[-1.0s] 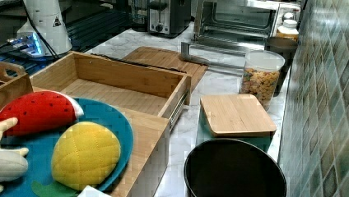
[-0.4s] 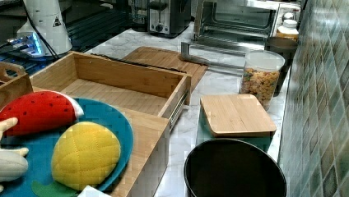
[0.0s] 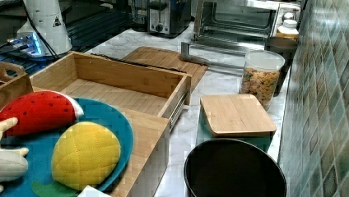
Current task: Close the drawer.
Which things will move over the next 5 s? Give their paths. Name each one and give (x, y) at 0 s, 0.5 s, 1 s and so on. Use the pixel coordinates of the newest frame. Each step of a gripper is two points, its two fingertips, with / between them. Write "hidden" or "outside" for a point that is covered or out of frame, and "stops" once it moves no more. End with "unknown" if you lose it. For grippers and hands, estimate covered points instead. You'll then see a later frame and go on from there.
wooden drawer with black handle: (116, 90) (116, 90) (116, 90) (115, 90) (115, 91) (113, 94) (101, 109) (91, 122) (86, 127) (82, 133) (81, 134)
robot gripper: outside outside (161, 56)/(162, 55) (156, 60)/(158, 59) (149, 67)/(151, 66) (141, 75)/(143, 74) (129, 87)/(131, 86) (117, 98)/(120, 96) (110, 103)/(113, 101) (103, 107)/(106, 106) (103, 109)/(105, 107)

